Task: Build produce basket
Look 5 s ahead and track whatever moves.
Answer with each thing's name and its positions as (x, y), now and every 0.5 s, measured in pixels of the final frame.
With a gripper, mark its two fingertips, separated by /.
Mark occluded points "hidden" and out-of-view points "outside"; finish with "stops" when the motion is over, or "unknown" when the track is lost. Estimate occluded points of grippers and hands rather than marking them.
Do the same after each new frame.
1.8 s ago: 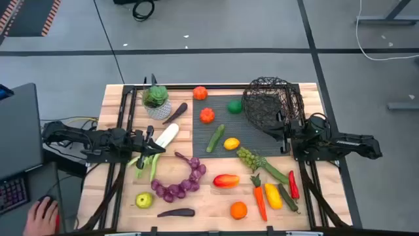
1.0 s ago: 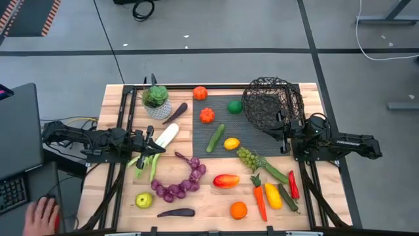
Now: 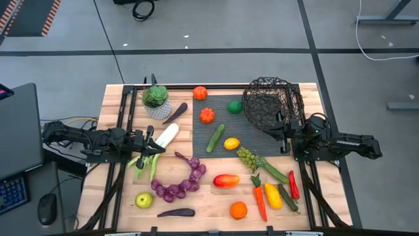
light green cucumber: (215, 138) (215, 138) (215, 138) (215, 138) (215, 138) (218, 138) (223, 138) (235, 125) (244, 114) (247, 116) (247, 115)
robot's left gripper: (166, 151)/(166, 152) (166, 151)/(166, 152) (168, 143)/(167, 146) (182, 128)/(186, 138) (209, 134)/(213, 144) (212, 138)/(217, 145) (215, 137)/(218, 143) (223, 126)/(225, 130) (239, 115)/(241, 119) (241, 120)/(243, 125) (241, 120)/(242, 126)
robot's right gripper: (262, 130)/(262, 130) (262, 130)/(262, 130) (262, 130)/(262, 130) (262, 130)/(262, 130) (262, 130)/(262, 130) (262, 130)/(262, 130) (262, 130)/(262, 129) (259, 126)/(260, 118) (260, 118)/(261, 108) (253, 116)/(255, 106) (243, 112)/(244, 106)

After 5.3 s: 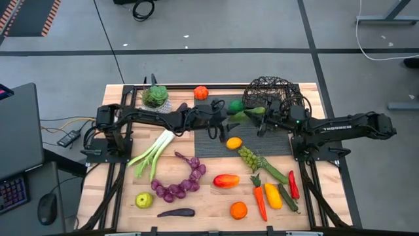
light green cucumber: (247, 115) (264, 104) (265, 111) (262, 115) stops
dark purple eggplant: (176, 113) (176, 113) (176, 113) (176, 113) (176, 113) (176, 113) (181, 112) (187, 110) (206, 104) (220, 105) (226, 108)
robot's left gripper: (236, 114)/(239, 125) (208, 102)/(215, 112) (201, 99)/(208, 108) (191, 103)/(197, 113) (181, 99)/(189, 107) (180, 103)/(188, 112) (180, 109)/(186, 116) (192, 107)/(194, 110) (218, 97)/(221, 101) (231, 103)/(232, 108) (236, 107)/(237, 113)
robot's right gripper: (244, 109)/(245, 105) (261, 96)/(265, 94) (265, 98)/(272, 95) (257, 104)/(269, 98) (252, 110)/(262, 103) (250, 114)/(260, 107) (248, 118)/(257, 111) (246, 114)/(254, 106) (240, 118)/(248, 109) (232, 122)/(238, 109) (225, 123)/(230, 108)

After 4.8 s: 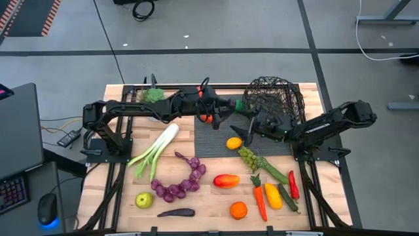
dark purple eggplant: (224, 106) (230, 111) (240, 113) (250, 109) (260, 101) (258, 97) (249, 91) (257, 86) (270, 98) (277, 103) (278, 106)
robot's left gripper: (233, 104)/(235, 110) (237, 111)/(238, 118) (227, 110)/(228, 118) (204, 115)/(206, 122) (202, 123)/(205, 130) (206, 121)/(208, 128) (203, 111)/(206, 118) (200, 104)/(203, 110) (202, 113)/(205, 120) (188, 134)/(192, 145) (184, 149)/(186, 162)
robot's right gripper: (229, 125)/(235, 110) (223, 120)/(229, 108) (230, 115)/(232, 112) (260, 100)/(263, 98) (266, 98)/(270, 97) (258, 94)/(262, 93) (244, 92)/(247, 89) (255, 92)/(258, 89) (269, 110)/(274, 106) (253, 116)/(258, 107) (248, 132)/(250, 120)

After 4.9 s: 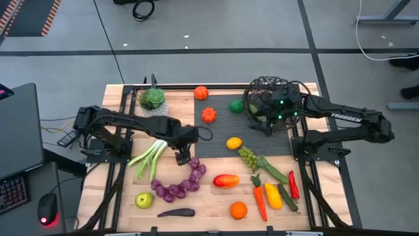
light green cucumber: (261, 116) (261, 116) (261, 116) (261, 116) (261, 116) (261, 116) (261, 116) (263, 115) (266, 112) (269, 109) (269, 109)
yellow lemon: (234, 143) (234, 143) (234, 143) (234, 143) (234, 140) (235, 134) (254, 111) (262, 103) (261, 109) (259, 115) (259, 115)
robot's left gripper: (184, 145)/(187, 157) (196, 151)/(199, 165) (205, 139)/(210, 152) (200, 143)/(204, 155) (198, 144)/(203, 157) (197, 146)/(202, 159) (198, 145)/(202, 158) (201, 145)/(205, 158) (201, 145)/(204, 158) (196, 147)/(199, 160) (198, 147)/(201, 160)
robot's right gripper: (249, 128)/(251, 117) (244, 150)/(244, 136) (235, 151)/(237, 137) (235, 150)/(236, 137) (232, 149)/(234, 136) (231, 141)/(233, 132) (245, 114)/(250, 105) (266, 115)/(274, 107) (259, 123)/(268, 113) (255, 152)/(262, 141) (247, 160)/(252, 148)

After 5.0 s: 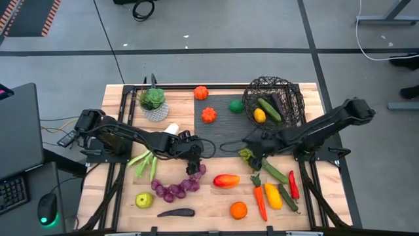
green grape bunch: (251, 158) (251, 158) (250, 156) (258, 124) (270, 111) (270, 109) (266, 108) (263, 106) stops
red-orange mango: (226, 181) (226, 181) (226, 181) (226, 181) (226, 181) (226, 181) (226, 181) (226, 181) (226, 180) (228, 176) (232, 160)
robot's left gripper: (198, 147)/(201, 160) (198, 147)/(202, 160) (210, 138)/(213, 152) (206, 144)/(209, 159) (191, 156)/(192, 170) (213, 163)/(214, 178) (222, 173)/(220, 187) (222, 173)/(221, 187) (223, 171)/(222, 185) (223, 171)/(223, 180) (227, 154)/(228, 163)
robot's right gripper: (247, 160)/(252, 148) (244, 161)/(250, 149) (244, 152)/(245, 150) (253, 123)/(254, 121) (268, 106)/(272, 103) (266, 112)/(275, 103) (261, 116)/(270, 105) (257, 121)/(266, 111) (253, 142)/(258, 131) (253, 154)/(258, 142) (246, 164)/(249, 150)

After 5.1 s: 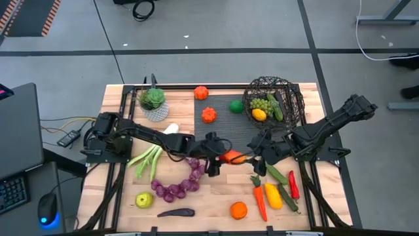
red-orange mango: (232, 157) (233, 152) (232, 152) (232, 152) (232, 152) (235, 150) (238, 143) (252, 123) (270, 106) (275, 109) (278, 111)
robot's left gripper: (227, 152)/(228, 161) (228, 147)/(229, 157) (228, 146)/(229, 156) (227, 146)/(229, 156) (227, 144)/(228, 156) (228, 140)/(229, 151) (226, 140)/(226, 155) (220, 142)/(222, 158) (213, 125)/(219, 139) (208, 110)/(216, 122) (207, 103)/(215, 115)
robot's right gripper: (245, 161)/(248, 146) (237, 159)/(241, 142) (236, 163)/(239, 147) (236, 160)/(238, 150) (236, 158)/(237, 148) (240, 155)/(242, 146) (240, 153)/(244, 143) (250, 124)/(257, 118) (269, 113)/(277, 108) (270, 109)/(282, 103) (265, 108)/(279, 101)

